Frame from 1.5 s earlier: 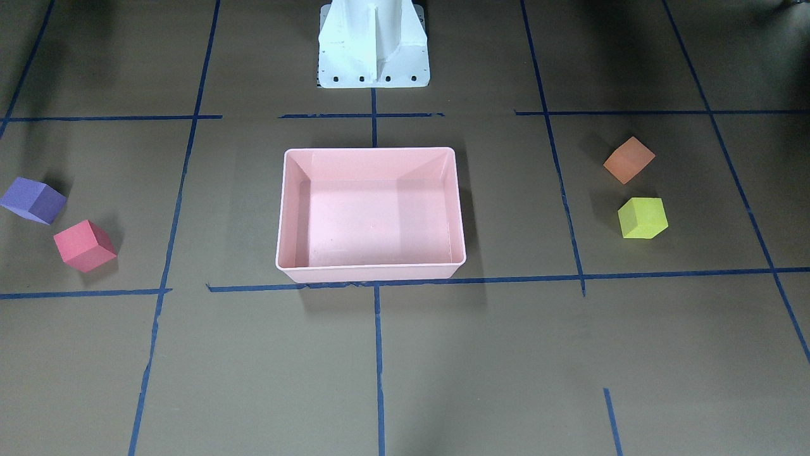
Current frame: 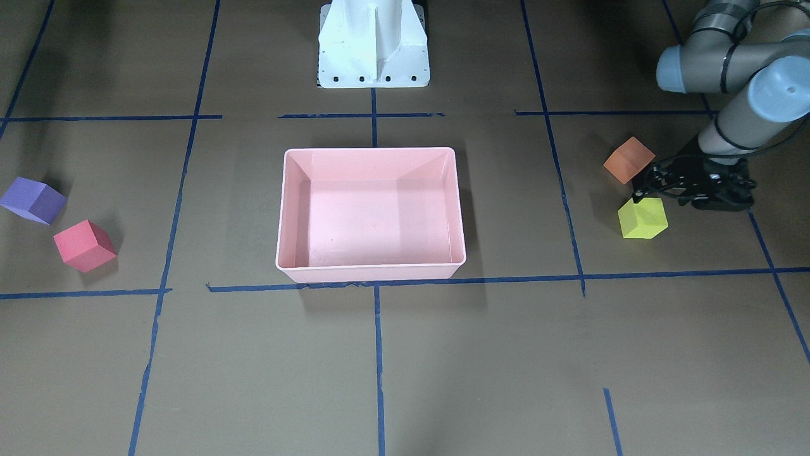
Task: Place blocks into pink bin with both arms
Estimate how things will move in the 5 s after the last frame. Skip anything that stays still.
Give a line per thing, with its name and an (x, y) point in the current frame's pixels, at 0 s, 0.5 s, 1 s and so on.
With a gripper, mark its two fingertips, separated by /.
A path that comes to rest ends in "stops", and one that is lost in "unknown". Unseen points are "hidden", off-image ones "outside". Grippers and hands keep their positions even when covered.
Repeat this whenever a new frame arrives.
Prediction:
yellow block: (643, 218) (643, 218) (607, 214) (554, 209) (501, 204) (468, 210) (446, 220) (423, 231) stops
robot's left gripper: (677, 204)/(635, 201) (665, 212)/(623, 210) (653, 217)/(622, 215) (615, 218)/(590, 217) (511, 199)/(484, 199) (451, 186)/(411, 188) (496, 177)/(447, 175) (554, 183)/(505, 174) stops
robot's right gripper: outside outside outside outside outside outside outside outside (72, 218)/(21, 242) (90, 223)/(43, 246) (106, 233)/(65, 253)

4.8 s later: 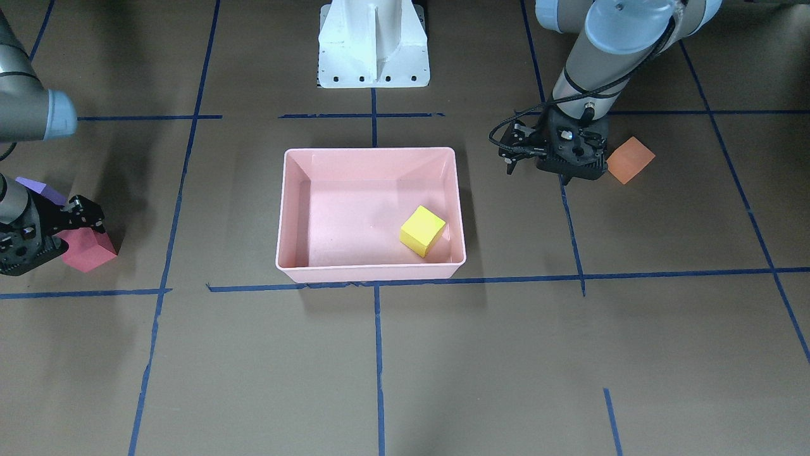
red block: (85, 246) (120, 252) (154, 258) (229, 232) (297, 214) (311, 241) stops
robot's left gripper: (560, 184)/(510, 174) (562, 184)/(511, 174) (600, 189)/(548, 178) (691, 197)/(635, 180) (716, 194)/(661, 176) (723, 182)/(668, 165) (723, 163)/(673, 144) (693, 171)/(651, 148) (674, 177)/(638, 152) (662, 171)/(628, 145) (648, 167)/(616, 142)
robot's right gripper: (102, 229)/(57, 251) (115, 240)/(84, 256) (162, 252)/(128, 266) (244, 225)/(207, 231) (333, 194)/(294, 193) (335, 180)/(281, 178) (261, 176)/(203, 184) (165, 175)/(103, 193) (112, 172)/(47, 193) (106, 170)/(42, 191) (103, 170)/(39, 190)

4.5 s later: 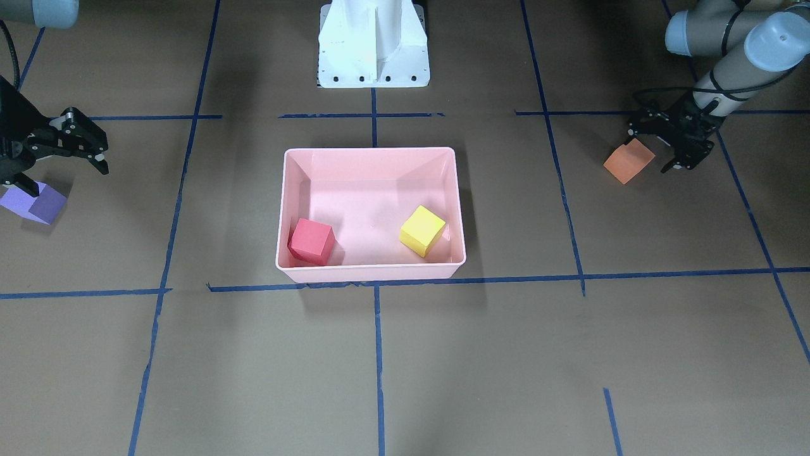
orange block: (629, 160) (625, 162) (621, 165) (616, 167) (543, 169) (477, 176) (427, 191) (377, 206) (361, 212) stops
robot's left gripper: (662, 171)/(628, 145) (648, 167)/(616, 142) (641, 169)/(611, 146) (627, 175)/(606, 158) (577, 188)/(549, 173) (470, 168)/(437, 159) (427, 166)/(378, 158) (442, 157)/(391, 149) (447, 158)/(396, 150) stops
robot's right gripper: (106, 170)/(42, 191) (103, 170)/(39, 190) (102, 171)/(38, 190) (96, 173)/(32, 193) (37, 183)/outside outside outside outside (10, 196)/outside (28, 183)/outside (42, 180)/(4, 212)

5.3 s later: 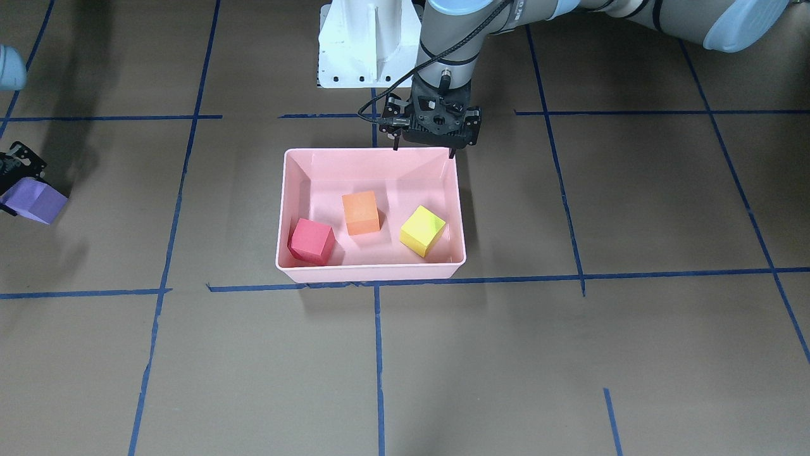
purple block: (33, 200) (53, 209) (100, 204) (160, 192) (220, 180) (258, 184) (285, 195) (311, 206) (320, 210) stops
robot's left gripper: (448, 158)/(398, 150) (450, 158)/(400, 150) (512, 172)/(461, 159) (612, 200)/(559, 181) (762, 222)/(703, 199) outside/(770, 198) outside/(774, 196) outside outside outside outside
robot's right gripper: (45, 186)/(15, 212) (59, 195)/(36, 216) (88, 207)/(61, 226) (135, 203)/(105, 216) (225, 173)/(192, 178) (309, 165)/(277, 166) (334, 163)/(286, 162) (307, 175)/(254, 175) (189, 185)/(128, 193) (19, 183)/outside outside

